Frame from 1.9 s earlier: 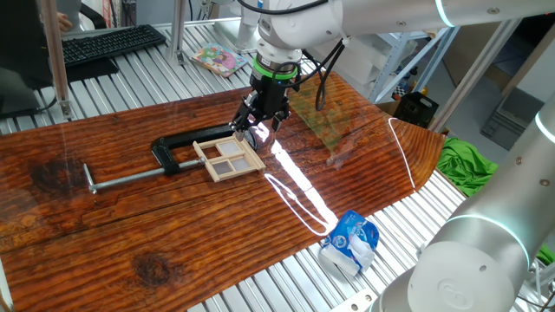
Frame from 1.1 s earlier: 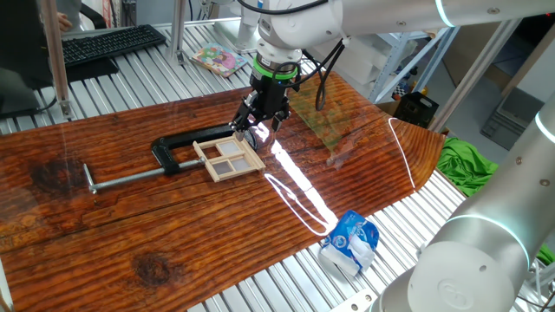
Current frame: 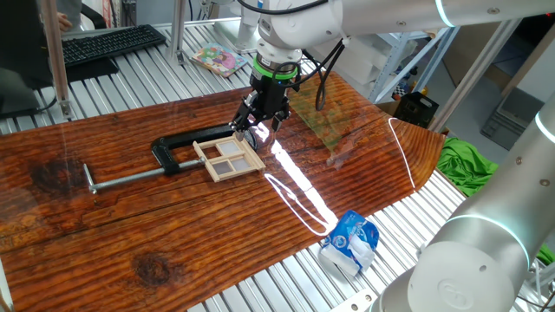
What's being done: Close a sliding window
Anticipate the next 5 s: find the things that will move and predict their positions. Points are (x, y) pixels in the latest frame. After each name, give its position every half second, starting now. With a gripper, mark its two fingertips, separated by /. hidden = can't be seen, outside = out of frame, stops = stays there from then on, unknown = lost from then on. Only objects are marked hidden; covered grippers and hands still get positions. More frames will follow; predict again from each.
gripper: (239, 140)/(273, 131) (243, 142)/(268, 135) (249, 141)/(258, 139) (252, 141)/(253, 141) (249, 140)/(249, 140) (243, 138)/(243, 138) (238, 139)/(238, 139) (236, 138)/(236, 138) stops

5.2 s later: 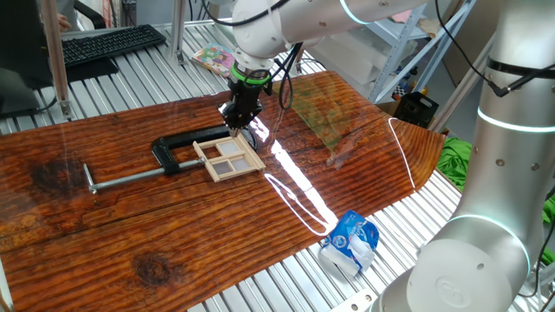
gripper: (232, 137)/(232, 137) (233, 137)/(233, 137) (232, 137)/(232, 137) (232, 136)/(232, 136) (232, 137)/(232, 137) (233, 137)/(233, 137) (231, 139)/(231, 139) (229, 143)/(229, 143) (227, 145)/(227, 145) stops

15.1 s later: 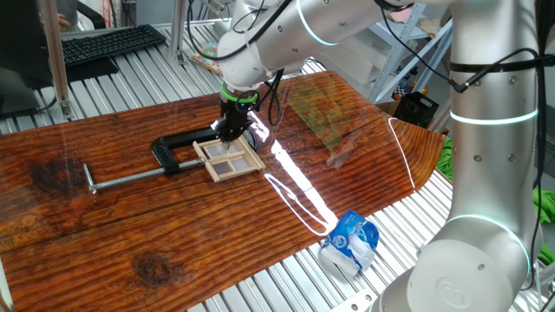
gripper: (225, 149)/(225, 149) (227, 149)/(227, 149) (227, 148)/(227, 148) (226, 149)/(226, 149) (223, 150)/(223, 150) (222, 151)/(222, 151) (220, 152)/(220, 152) (218, 153)/(218, 153) (215, 154)/(215, 154) stops

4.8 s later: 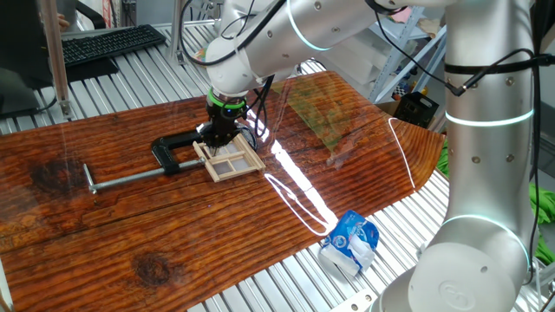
gripper: (212, 155)/(212, 155) (212, 155)/(212, 155) (211, 155)/(211, 155) (211, 155)/(211, 155) (214, 154)/(214, 154) (220, 149)/(220, 149) (224, 145)/(224, 145) (227, 144)/(227, 144) (228, 146)/(228, 146) stops

